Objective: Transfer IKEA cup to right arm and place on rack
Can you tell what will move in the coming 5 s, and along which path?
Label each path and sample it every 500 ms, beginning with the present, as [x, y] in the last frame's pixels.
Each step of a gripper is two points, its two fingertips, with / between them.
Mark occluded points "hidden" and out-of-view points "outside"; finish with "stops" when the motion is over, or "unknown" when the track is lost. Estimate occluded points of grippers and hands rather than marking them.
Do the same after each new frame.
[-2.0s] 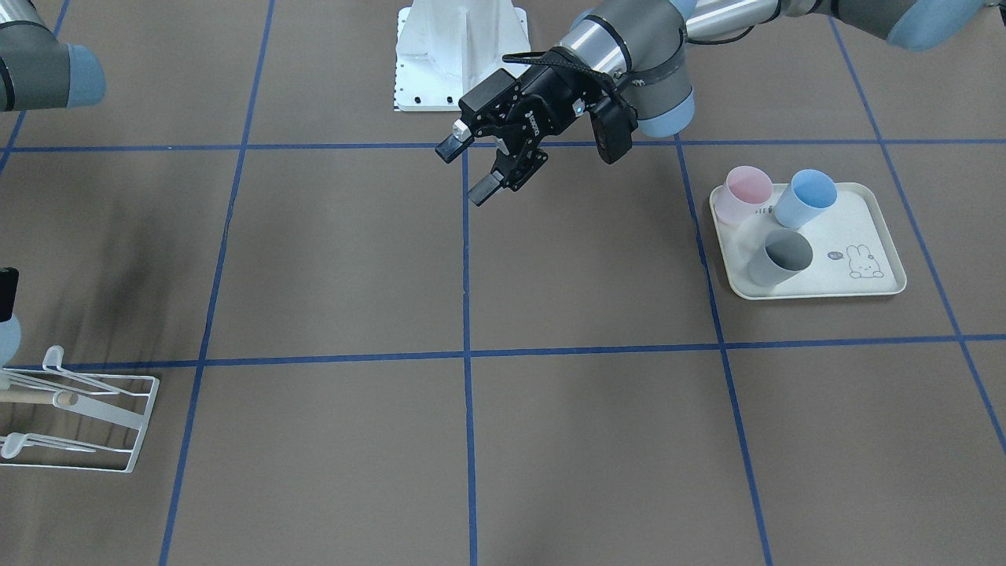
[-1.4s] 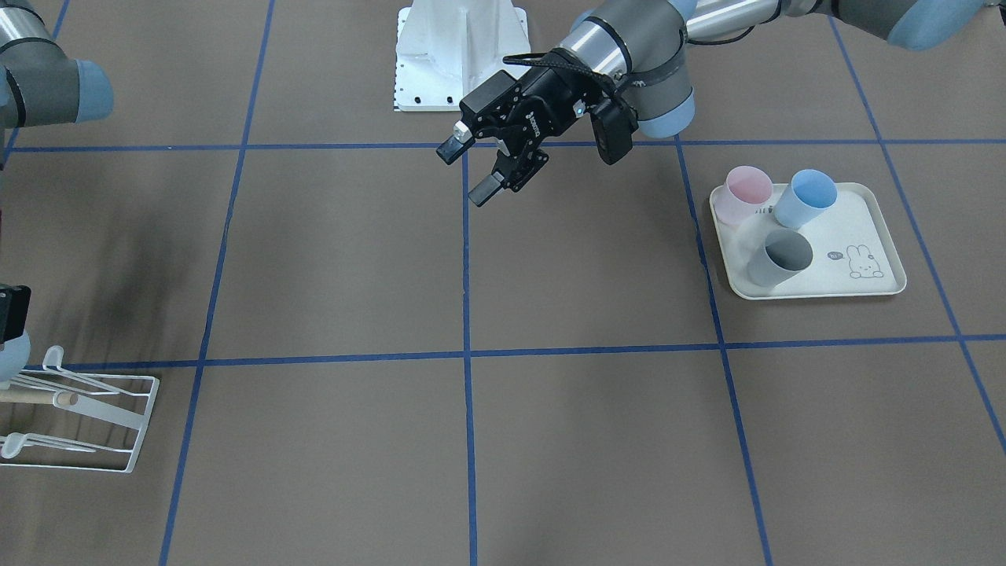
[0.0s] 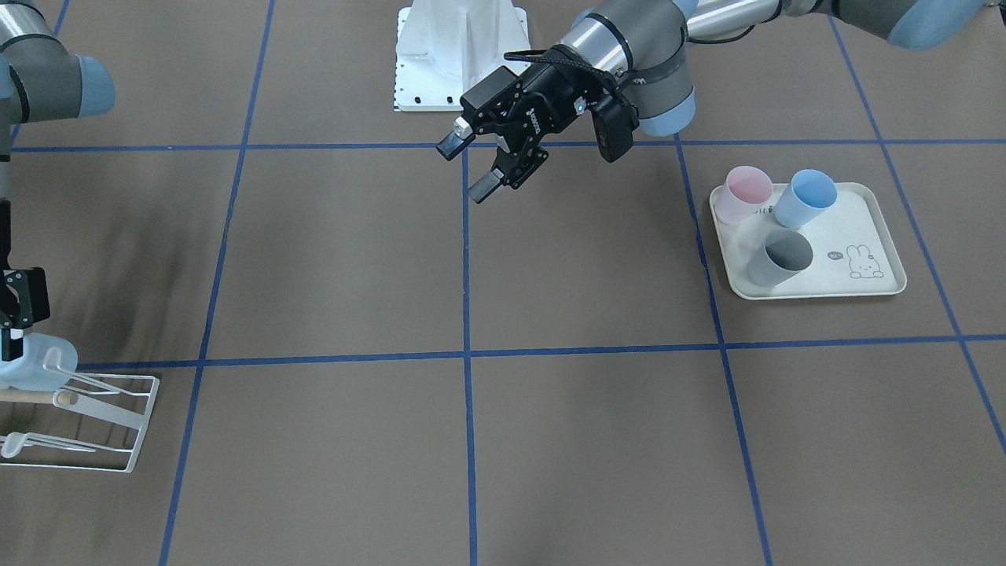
robot's left gripper: [471, 198]/[444, 157] [516, 183]/[480, 144] [629, 188]/[577, 164] [736, 206]/[678, 187] [823, 240]/[764, 220] [844, 270]/[787, 251] [846, 271]/[790, 254] [832, 272]/[778, 254] [819, 269]/[781, 257] [798, 250]/[797, 250] [855, 231]/[853, 231]
robot's right gripper: [10, 360]/outside [20, 297]/outside [98, 227]/[25, 240] [207, 203]/[153, 225] [289, 211]/[245, 237] [319, 214]/[277, 241] [320, 214]/[278, 241] [319, 211]/[277, 238] [320, 208]/[278, 236] [320, 203]/[278, 232] [319, 199]/[278, 229]

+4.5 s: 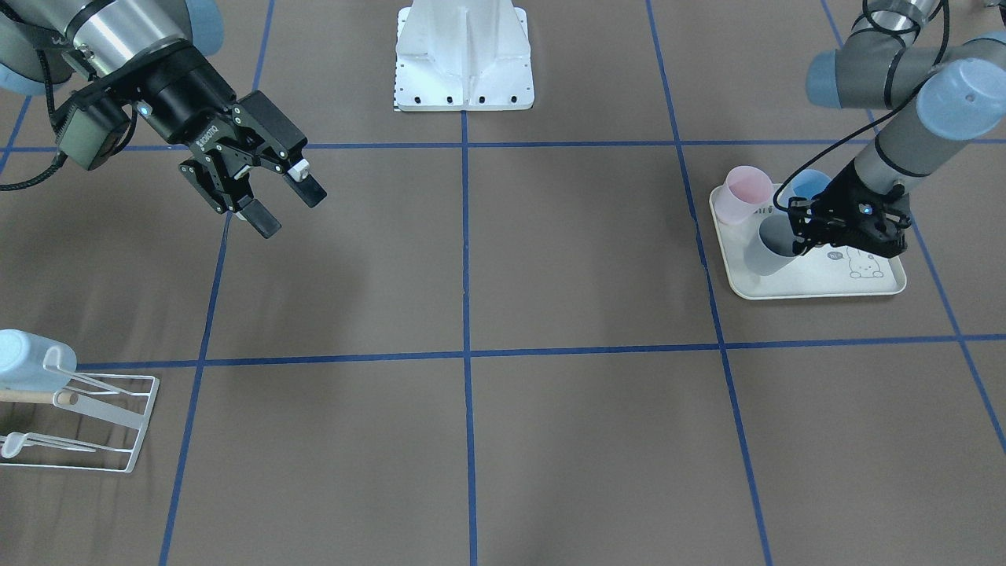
light grey cup: [773, 244] [762, 252] [750, 260] [699, 249] [636, 230] [573, 212] [512, 192] [474, 177] [454, 168] [435, 159] [429, 158]
robot's left gripper: [798, 251]/[796, 250] [854, 231]/[853, 231] [811, 253]/[809, 253] [692, 261]/[691, 261] [612, 246]/[612, 246] [577, 220]/[578, 220] [497, 184]/[498, 184] [471, 179]/[472, 179] [452, 168]/[453, 168] [438, 160]/[439, 159] [431, 157]/[432, 157]
robot's right gripper: [320, 203]/[278, 232] [319, 199]/[278, 229] [322, 201]/[280, 230] [335, 199]/[295, 229] [390, 172]/[355, 208] [415, 158]/[398, 202] [419, 151]/[408, 197] [421, 145]/[412, 191] [422, 149]/[413, 193] stops

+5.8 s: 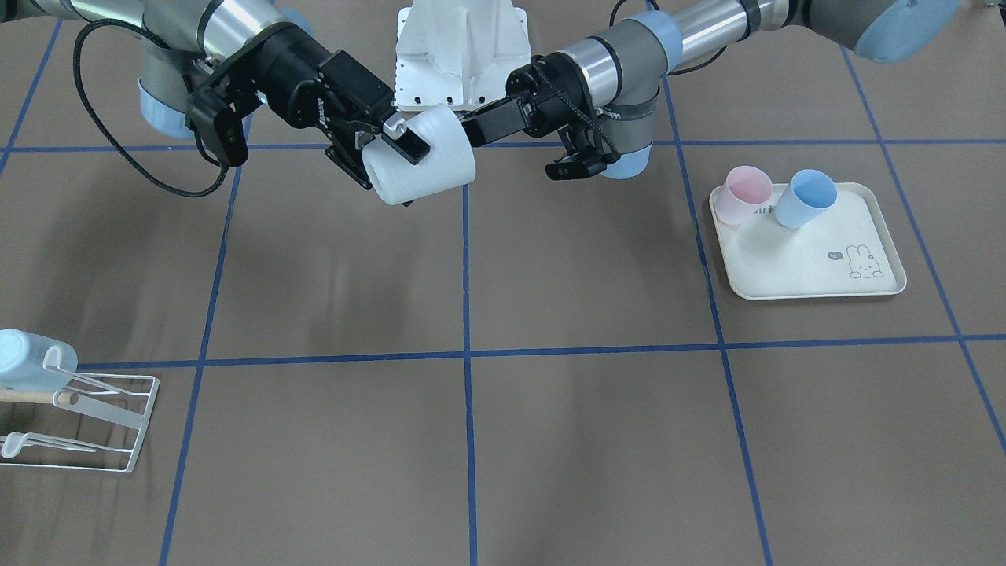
light grey cup: [420, 156] [421, 158] [351, 206] [270, 259] [121, 354] [0, 431] hidden hidden hidden hidden hidden
robot's left gripper: [423, 155]/[424, 155] [418, 151]/[437, 145] [424, 151]/[454, 141] [429, 170]/[448, 149] [434, 198]/[429, 164] [437, 203]/[423, 165] [444, 207]/[428, 170] [447, 208]/[431, 172] [449, 209]/[434, 174] [456, 212]/[441, 177] [456, 211]/[441, 177]
robot's right gripper: [423, 156]/[414, 197] [424, 168]/[416, 200] [392, 178]/[385, 214] [282, 261]/[265, 291] [110, 375]/[65, 384] outside outside outside outside outside outside

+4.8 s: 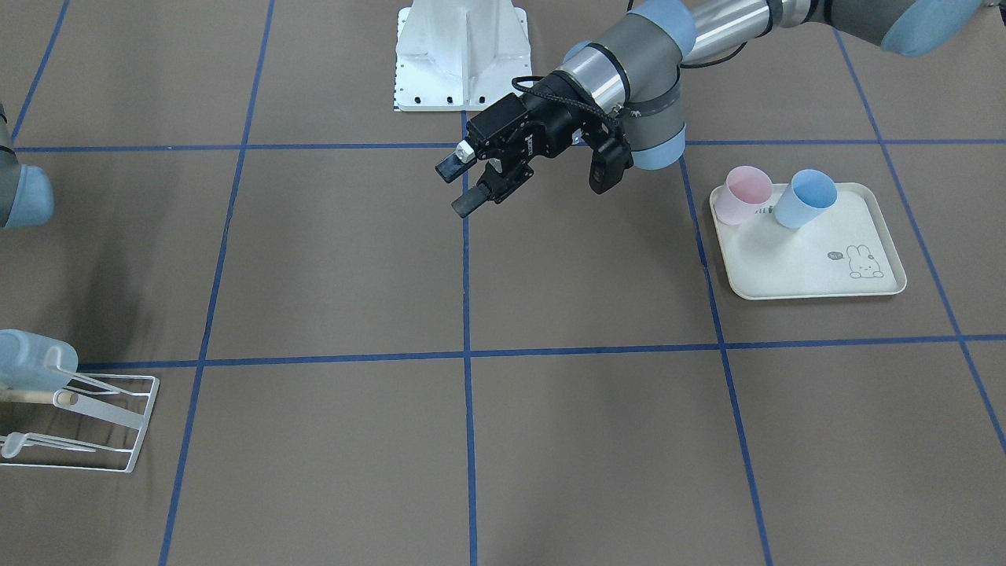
robot's left gripper: [456, 212]/[442, 177] [455, 211]/[441, 177] [454, 210]/[439, 176] [453, 209]/[438, 174] [453, 209]/[438, 175] [453, 207]/[438, 173] [487, 209]/[471, 173] [613, 212]/[585, 176] [753, 210]/[713, 181] [841, 193]/[795, 170] [884, 191]/[829, 175]
robot's right gripper: outside outside outside outside outside outside outside outside [61, 300]/outside [158, 256]/[106, 284] [208, 233]/[164, 264]

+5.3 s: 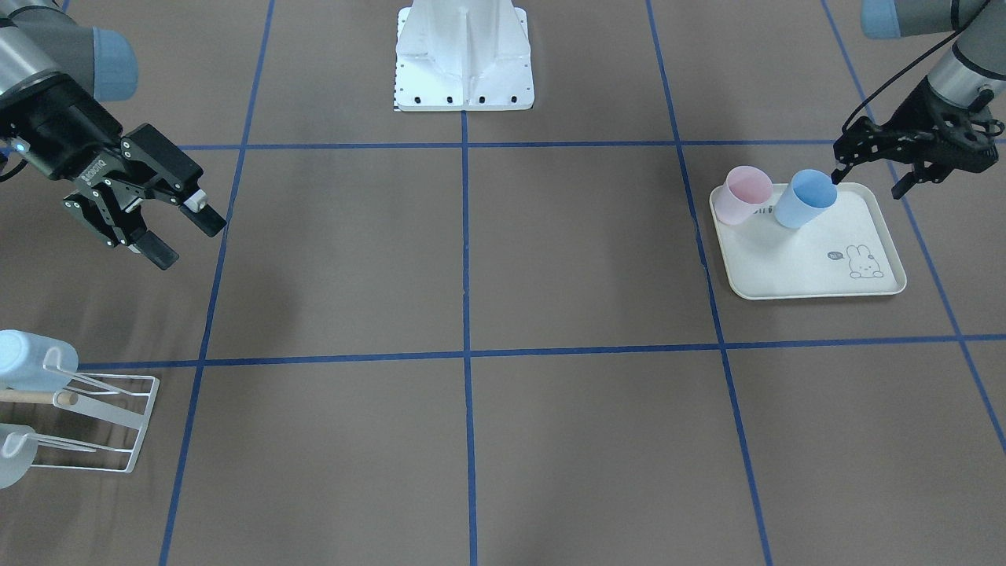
blue cup: [805, 198] [805, 198] [805, 198] [805, 198] [805, 198] [813, 199] [828, 200] [844, 201] [815, 225] [785, 249] [727, 247]
robot's left gripper: [891, 196]/[834, 182] [891, 217]/[836, 205] [883, 215]/[830, 203] [866, 208]/[814, 195] [860, 204]/[812, 192] [843, 203]/[812, 195] [823, 198]/[822, 198] [868, 201]/[866, 201] [901, 247]/[899, 247] [853, 258]/[852, 258] [720, 246]/[720, 245]
robot's right gripper: [222, 231]/[177, 262] [231, 231]/[186, 262] [232, 230]/[188, 262] [233, 228]/[188, 260] [233, 228]/[188, 260] [232, 226]/[188, 259] [232, 225]/[188, 258] [233, 222]/[188, 255] [232, 221]/[190, 253] [238, 215]/[198, 247] [294, 203]/[262, 239]

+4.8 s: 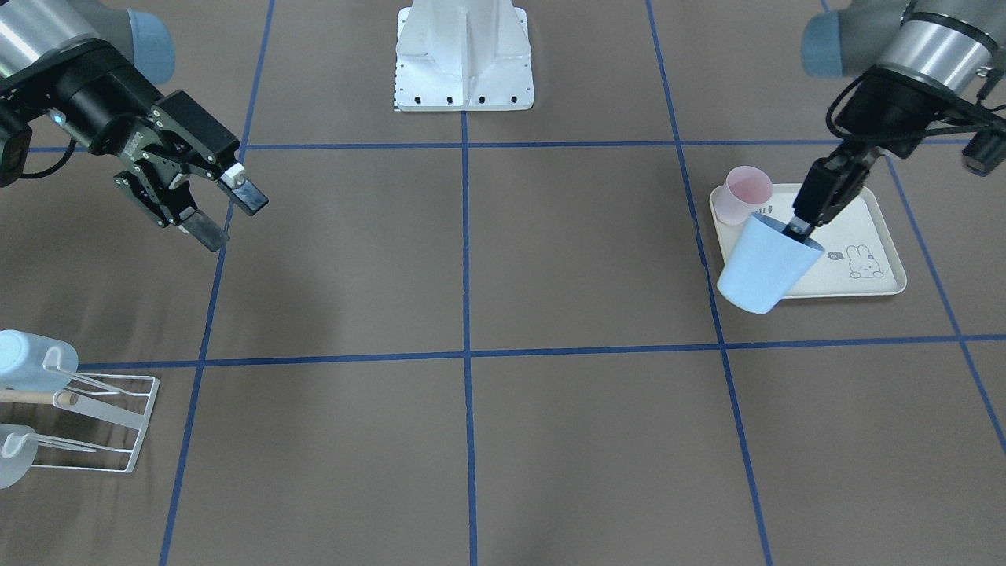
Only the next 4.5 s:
blue cup: [769, 263] [676, 227] [580, 194] [484, 168] [439, 161] [427, 153] [414, 145] [404, 140] [395, 136] [388, 134]
robot's left gripper: [784, 253]/[784, 253] [662, 228]/[662, 227] [581, 196]/[582, 196] [481, 170]/[482, 170] [440, 161]/[440, 161] [420, 149]/[420, 149] [414, 144]/[414, 144] [410, 139]/[411, 138] [401, 109]/[412, 99] [409, 110]/[436, 85]
robot's right gripper: [261, 210]/[224, 244] [328, 185]/[306, 226] [357, 152]/[347, 199] [382, 133]/[374, 182] [388, 132]/[381, 181] [395, 134]/[387, 181] [401, 134]/[392, 181] [404, 134]/[396, 179] [404, 146]/[397, 182] [371, 154]/[368, 191]

